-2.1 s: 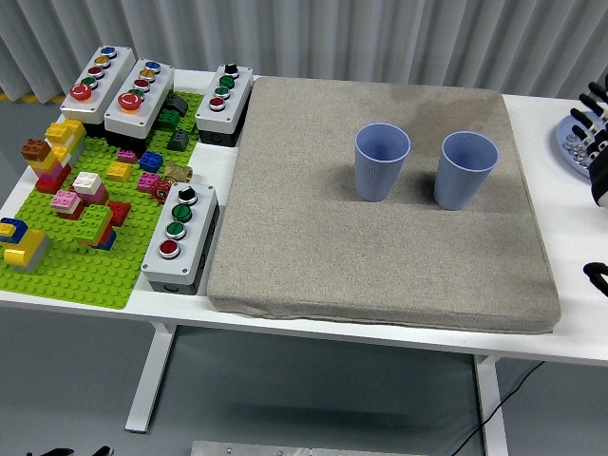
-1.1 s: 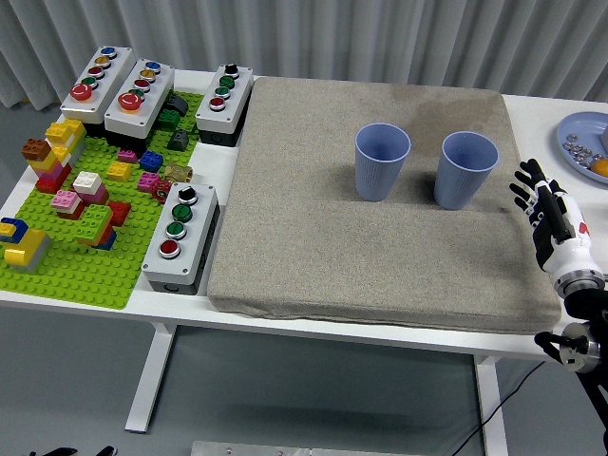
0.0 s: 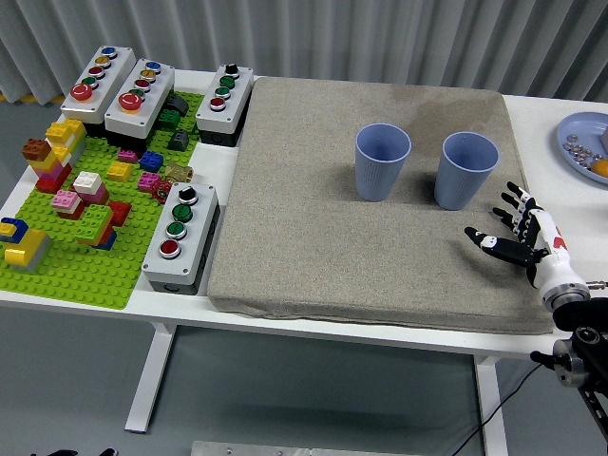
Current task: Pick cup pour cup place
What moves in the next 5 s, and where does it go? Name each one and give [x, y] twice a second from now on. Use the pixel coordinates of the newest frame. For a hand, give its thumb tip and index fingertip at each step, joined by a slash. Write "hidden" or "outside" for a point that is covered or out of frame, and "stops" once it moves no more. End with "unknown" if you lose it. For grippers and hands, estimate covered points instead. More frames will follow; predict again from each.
right robot hand: [466, 230]/[508, 183] [465, 214]/[507, 169] [460, 208]/[501, 164] [454, 201]/[495, 160] [449, 197]/[491, 157] [449, 192]/[489, 155] [445, 187]/[486, 154] [440, 184]/[482, 153] [439, 183]/[480, 154] [437, 180]/[478, 152] [436, 176]/[477, 150]
left robot hand: [112, 450]/[77, 453] [113, 447]/[78, 449] [113, 445]/[78, 448] [114, 445]/[79, 448] [113, 445]/[78, 448] [114, 443]/[78, 446] [116, 439]/[79, 443] stops

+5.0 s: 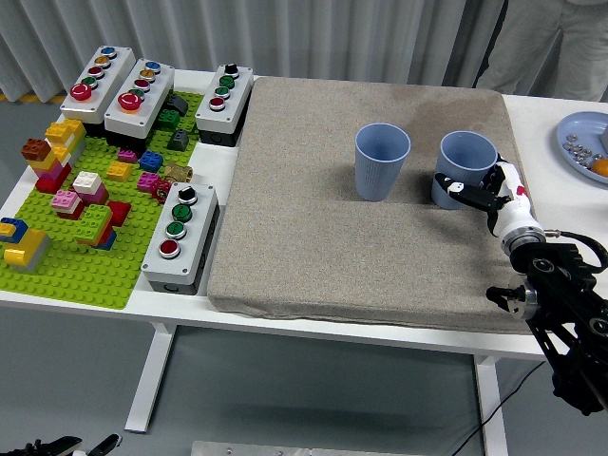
blue plastic cup: [463, 169] [458, 172] [456, 157] [450, 138] [440, 123] [436, 115] [430, 111] [424, 109] [424, 104] stops
right robot hand: [436, 176]/[477, 150] [430, 180]/[472, 152] [430, 172]/[472, 131] [427, 157]/[467, 110] [418, 148]/[454, 93] [415, 142]/[443, 83] [409, 140]/[430, 77] [406, 138]/[417, 74] [408, 133]/[411, 69] [414, 131]/[415, 67] [414, 134]/[412, 69]
left robot hand: [118, 436]/[82, 440] [118, 436]/[81, 440] [113, 438]/[77, 442] [113, 432]/[77, 437] [113, 431]/[77, 435] [113, 428]/[77, 433] [113, 426]/[78, 431] [112, 427]/[77, 431] [112, 423]/[77, 428] [114, 418]/[79, 424] [115, 417]/[79, 422]

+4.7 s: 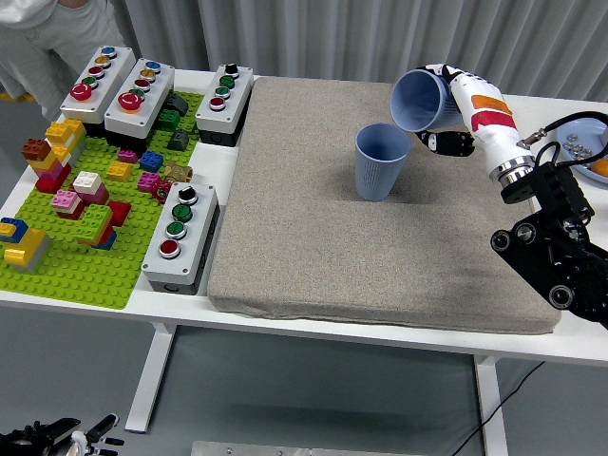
blue plastic cup: [431, 102] [426, 104] [423, 103] [422, 101] [421, 99] [419, 101] [416, 106] stops
right robot hand: [417, 132]/[417, 67] [412, 135]/[408, 71] [410, 135]/[403, 72] [409, 133]/[400, 70] [409, 131]/[398, 67] [409, 132]/[396, 70] [407, 137]/[393, 77] [408, 139]/[392, 79] stops

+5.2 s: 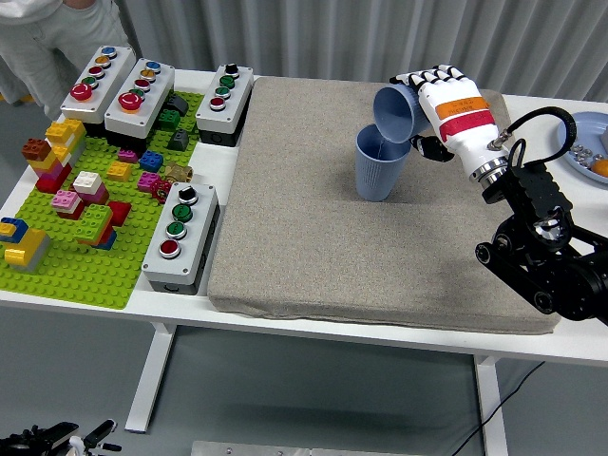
blue plastic cup: [415, 106] [416, 105] [417, 101] [416, 100] [436, 86] [470, 104] [480, 145] [475, 169] [469, 171] [465, 173] [464, 174]
right robot hand: [411, 138]/[389, 80] [412, 136]/[390, 79] [412, 133]/[390, 76] [412, 132]/[389, 76] [419, 116]/[423, 51] [442, 121]/[488, 79] [450, 155]/[498, 125] [446, 177]/[492, 148] [442, 180]/[486, 150] [438, 182]/[482, 152] [435, 181]/[480, 150]
left robot hand: [112, 422]/[78, 427] [112, 423]/[78, 427] [112, 423]/[77, 427] [112, 422]/[77, 427] [112, 427]/[77, 431] [113, 433]/[78, 437] [116, 432]/[80, 435] stops

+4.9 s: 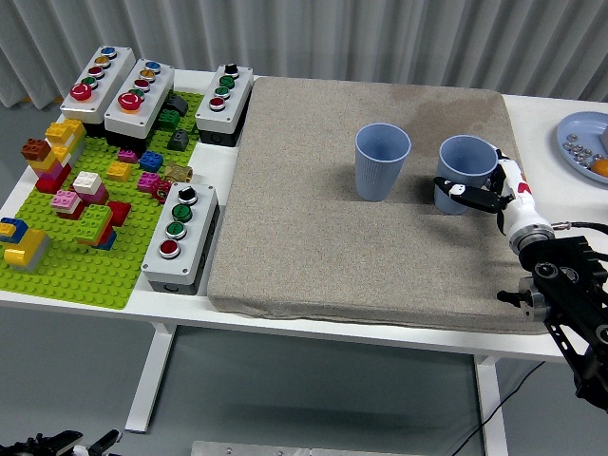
right robot hand: [435, 180]/[479, 150] [438, 186]/[484, 152] [448, 196]/[494, 156] [470, 212]/[515, 165] [543, 98]/[585, 72] [598, 50]/[598, 23] [606, 49]/[603, 19] [606, 50]/[603, 21] [606, 51]/[604, 22] [606, 49]/[605, 20] [606, 47]/[605, 16]
left robot hand: [118, 431]/[83, 434] [116, 435]/[81, 438] [113, 442]/[77, 444] [111, 444]/[75, 447] [111, 440]/[75, 442] [112, 439]/[76, 441] [114, 437]/[78, 440] [114, 438]/[78, 441] [113, 440]/[77, 443] [110, 440]/[75, 445] [108, 440]/[74, 446]

